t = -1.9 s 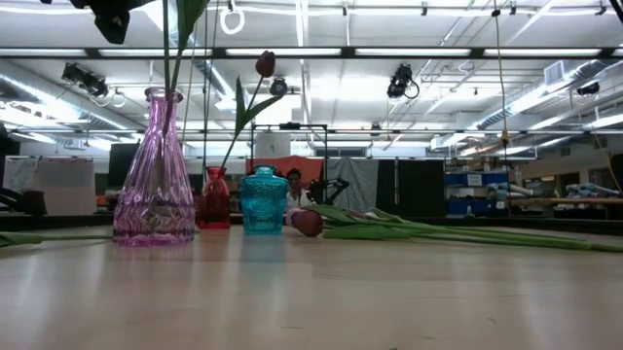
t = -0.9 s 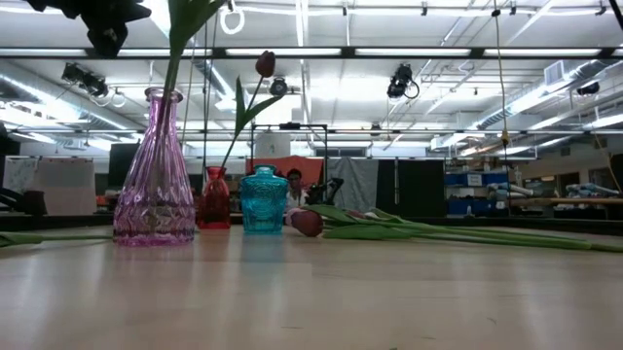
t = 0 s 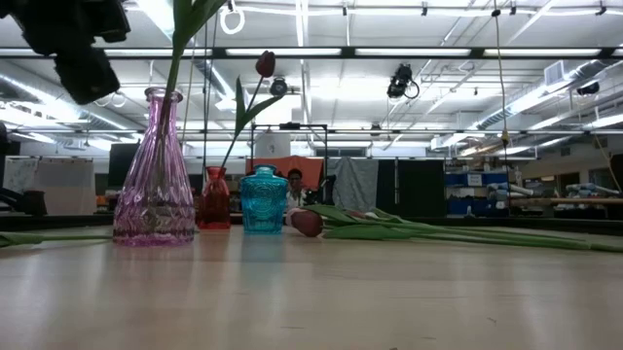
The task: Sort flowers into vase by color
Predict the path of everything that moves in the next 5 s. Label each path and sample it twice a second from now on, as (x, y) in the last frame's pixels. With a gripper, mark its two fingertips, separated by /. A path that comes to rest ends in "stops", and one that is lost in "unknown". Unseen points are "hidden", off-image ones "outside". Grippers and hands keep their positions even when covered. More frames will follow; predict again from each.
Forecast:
white tulip: (24, 238) (24, 238) (24, 238) (26, 240) (40, 239) (54, 237) (54, 237) (53, 237) (49, 227) (61, 153) (106, 84)
robot's left gripper: (106, 87)/(94, 65) (73, 110)/(60, 89) (51, 166)/(42, 153) (36, 221)/(24, 217) (34, 250)/(19, 255) (10, 224)/(10, 224) (38, 202)/(36, 201) (51, 225)/(40, 228) (28, 243)/(26, 244) (74, 141)/(74, 141) (139, 85)/(139, 85)
robot's right gripper: outside (324, 6)/(338, 26) (348, 68)/(360, 82) (346, 67)/(357, 79) (344, 74)/(353, 84) (342, 73)/(350, 84) (341, 71)/(350, 83) (341, 69)/(349, 81) (340, 68)/(348, 81) (340, 68)/(348, 81) (307, 46)/(316, 58)

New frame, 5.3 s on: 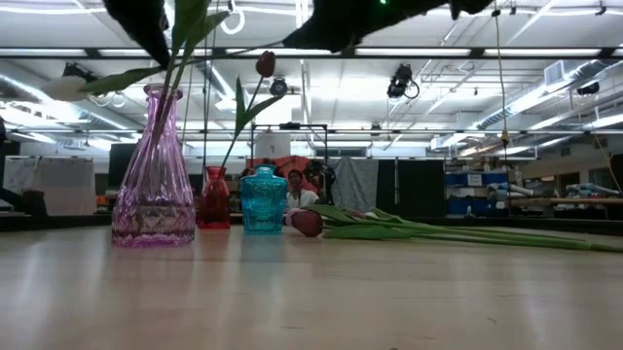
white tulip: (144, 72) (170, 51) (196, 30) (234, 14) (264, 12) (279, 17) (274, 19) (263, 21) (263, 19) (262, 19) (255, 16)
robot's left gripper: (170, 70)/(170, 70) (214, 12)/(214, 12) (234, 9)/(234, 9) (245, 6)/(245, 5) outside outside outside outside outside outside outside
robot's right gripper: (284, 46)/(295, 42) (276, 6)/outside (263, 6)/outside (245, 11)/outside (252, 39)/(252, 38) outside outside outside outside outside outside

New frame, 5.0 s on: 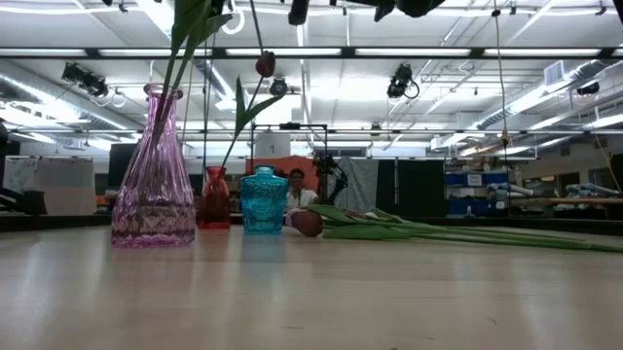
white tulip: (255, 16) (245, 19) (244, 23) (250, 24) (259, 31) (262, 49) (269, 69) (276, 89) stops
robot's left gripper: outside (243, 20)/(243, 20) (244, 20)/(244, 20) (246, 23)/(245, 22) outside outside outside outside outside outside outside
robot's right gripper: outside outside outside outside outside (258, 31)/(258, 32) (257, 47)/(257, 48) (256, 83)/(260, 87) (290, 119)/(297, 125) (364, 172)/(370, 174) (410, 213)/(412, 212)

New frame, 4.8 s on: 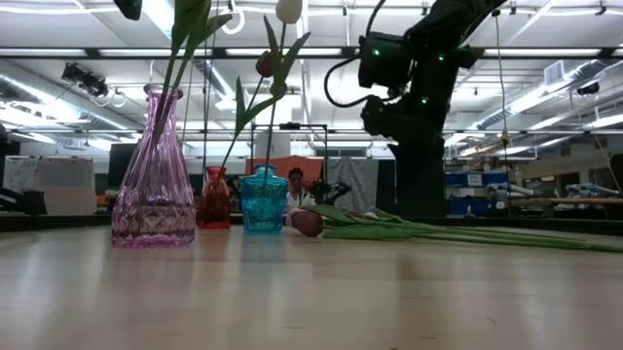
white tulip: (428, 225) (428, 225) (428, 225) (357, 92) (303, 46) (280, 57) (271, 72) (258, 88) (242, 99) stops
robot's left gripper: outside outside outside outside outside outside (175, 0)/outside (174, 3)/outside (173, 6)/outside (170, 14)/outside (169, 15)/outside
robot's right gripper: (400, 200)/(404, 199) (409, 226)/(409, 223) (415, 232)/(415, 232) (356, 102)/(356, 102) (295, 37)/(295, 38) (276, 48)/(276, 48) (266, 58)/(266, 58) (265, 102)/(268, 106) (380, 180)/(384, 182) (427, 227)/(434, 225) (429, 236)/(431, 235)

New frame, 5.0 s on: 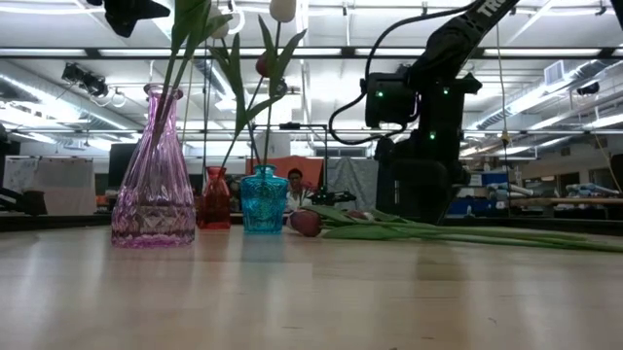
white tulip: (436, 224) (339, 110) (292, 66) (278, 69) (274, 79) (273, 89) stops
red tulip: (459, 230) (459, 230) (459, 230) (459, 230) (459, 230) (459, 230) (459, 230) (459, 230) (459, 230) (436, 183) (388, 64)
robot's left gripper: (169, 15)/outside (167, 20)/(160, 4) (167, 21)/(160, 4) (166, 21)/(160, 4) (166, 21)/(159, 5) (168, 19)/(161, 3) (170, 18)/(165, 3) (173, 14)/outside (173, 12)/outside outside outside
robot's right gripper: (429, 236)/(431, 235) (336, 135)/(336, 135) (282, 53)/(282, 54) (271, 71)/(271, 71) (265, 110)/(268, 115) (367, 182)/(371, 186) (419, 208)/(422, 209) (446, 208)/(450, 210) (458, 245)/(460, 243) (440, 198)/(441, 198) (373, 58)/(374, 59)

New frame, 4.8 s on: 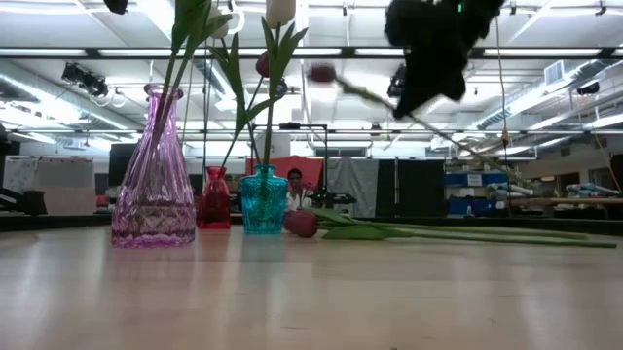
red tulip: (404, 114) (372, 15) hidden hidden (219, 10) (218, 11) (218, 16) (217, 26) (216, 41) (215, 57) (210, 76)
robot's left gripper: outside outside outside outside outside outside outside outside (228, 23)/(228, 22) (224, 65)/(224, 64) (216, 90)/(217, 89)
robot's right gripper: (398, 122)/(399, 122) outside outside outside outside outside outside outside outside outside outside

